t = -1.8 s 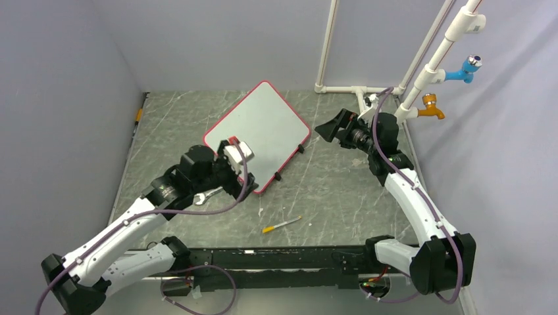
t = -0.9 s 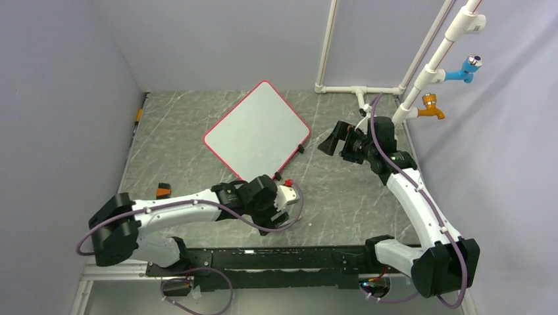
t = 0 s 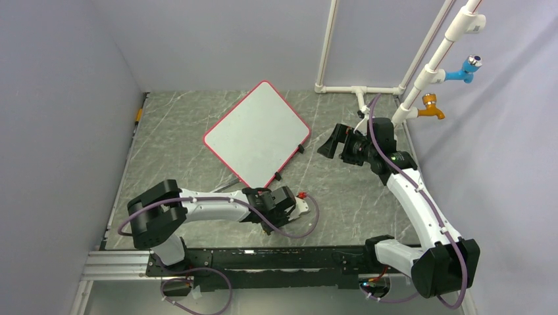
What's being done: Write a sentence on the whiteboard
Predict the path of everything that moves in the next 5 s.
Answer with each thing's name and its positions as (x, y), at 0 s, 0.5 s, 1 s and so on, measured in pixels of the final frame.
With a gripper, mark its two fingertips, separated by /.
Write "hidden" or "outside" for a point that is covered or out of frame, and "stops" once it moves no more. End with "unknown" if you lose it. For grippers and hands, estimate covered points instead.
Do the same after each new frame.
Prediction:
robot's left gripper: (275, 227)/(275, 227) (281, 218)/(281, 218) (284, 190)/(284, 190) (285, 174)/(285, 174) stops
robot's right gripper: (319, 150)/(339, 155) (319, 157)/(340, 164) (303, 158)/(314, 164) (292, 167)/(300, 171) (288, 169)/(294, 172) (289, 168)/(291, 169) (289, 168)/(291, 169) (287, 171)/(289, 172) stops

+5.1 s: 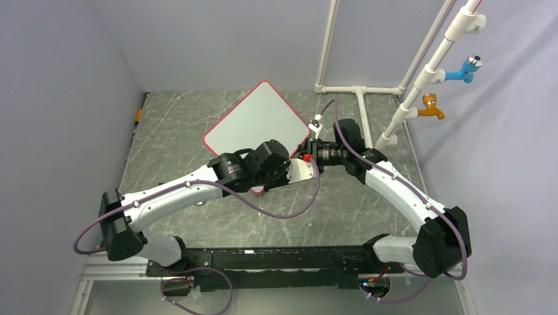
white marker pen: hidden hidden hidden (294, 161) (292, 156) (293, 157) (293, 157) (293, 157) (292, 160) (294, 163) (312, 155)
yellow marker cap: hidden hidden hidden (277, 158) (276, 152) (276, 154) (276, 155) (276, 156) (272, 157) (264, 153) (263, 164)
robot's left gripper: (282, 175)/(282, 175) (280, 163)/(284, 181) (248, 147)/(260, 169) (255, 152)/(259, 166) (263, 148)/(265, 158) (274, 150)/(275, 158) (276, 151)/(276, 157) (278, 156)/(278, 156) (274, 159)/(274, 159) (263, 151)/(263, 152) (258, 161)/(258, 161)
robot's right gripper: (285, 172)/(287, 173) (285, 174)/(286, 174) (290, 165)/(291, 165) (293, 161)/(293, 160) (292, 156)/(292, 155) (290, 157)/(291, 156) (290, 158)/(291, 157) (290, 158)/(290, 157) (290, 162)/(290, 160) (294, 162)/(294, 161) (309, 153)/(311, 152)

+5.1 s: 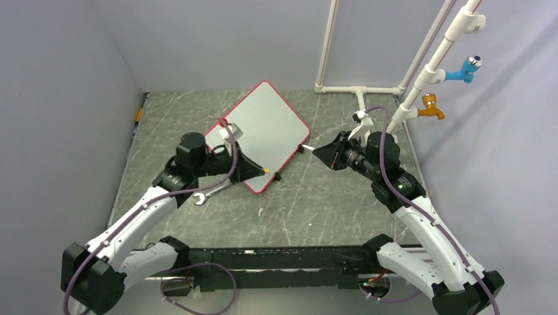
white marker pen: (318, 151) (326, 154) (328, 155) (328, 155) (328, 155) (329, 156) (330, 156) (329, 159) (323, 160) (318, 159) (314, 158)
yellow marker cap: (263, 170) (285, 201) (289, 204) stops
robot's left gripper: (263, 171)/(263, 171) (287, 201)/(287, 201) (293, 203)/(293, 203) (288, 205)/(292, 208) (282, 199)/(290, 205) (266, 165)/(284, 180) (214, 124)/(238, 131) (181, 120)/(203, 118) (193, 113)/(206, 111) (201, 119)/(211, 116) (217, 125)/(226, 124)
robot's right gripper: (315, 151)/(316, 150) (322, 152)/(324, 153) (324, 154)/(326, 154) (324, 154)/(326, 154) (324, 154)/(326, 154) (325, 153)/(327, 153) (325, 155)/(327, 155) (324, 157)/(326, 157) (318, 159)/(320, 159) (312, 158)/(314, 158) (309, 158)/(310, 157)

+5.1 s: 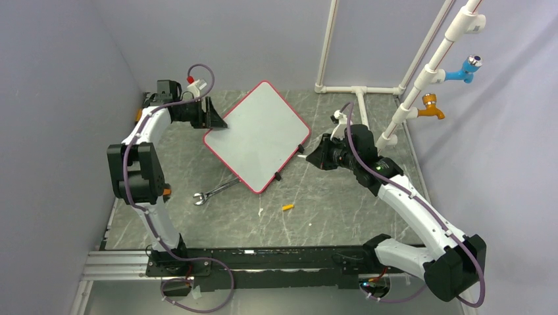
white marker pen: (314, 158) (314, 159) (314, 160) (313, 160) (304, 155) (290, 150) (257, 146) (238, 142) (238, 141) (242, 148) (245, 153)
robot's left gripper: (218, 126)/(226, 125) (217, 128)/(227, 127) (217, 128)/(225, 127) (220, 128)/(227, 127) (229, 129)/(231, 129) (231, 129)/(231, 129) (235, 127)/(235, 127) stops
robot's right gripper: (308, 157)/(310, 157) (307, 158)/(309, 158) (307, 160)/(309, 160) (308, 161)/(310, 161) (306, 161)/(308, 160) (283, 149)/(285, 149) (245, 141)/(246, 140) (229, 142)/(230, 140) (231, 140)/(233, 139) (234, 146)/(236, 145) (240, 157)/(242, 155)

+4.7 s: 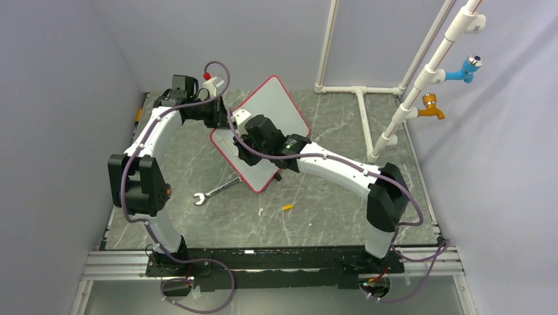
white marker pen: (246, 153) (245, 153) (238, 139) (238, 142) (246, 149) (249, 151) (246, 142) (248, 137) (260, 139) (263, 133) (258, 139)
robot's right gripper: (240, 156)/(241, 154) (240, 155)/(242, 154) (230, 138)/(232, 137) (231, 142)/(233, 140) (241, 149)/(243, 148) (245, 151)/(247, 150) (238, 136)/(240, 135) (238, 135)/(240, 134) (257, 138)/(259, 137) (255, 134)/(257, 133) (250, 140)/(252, 138)

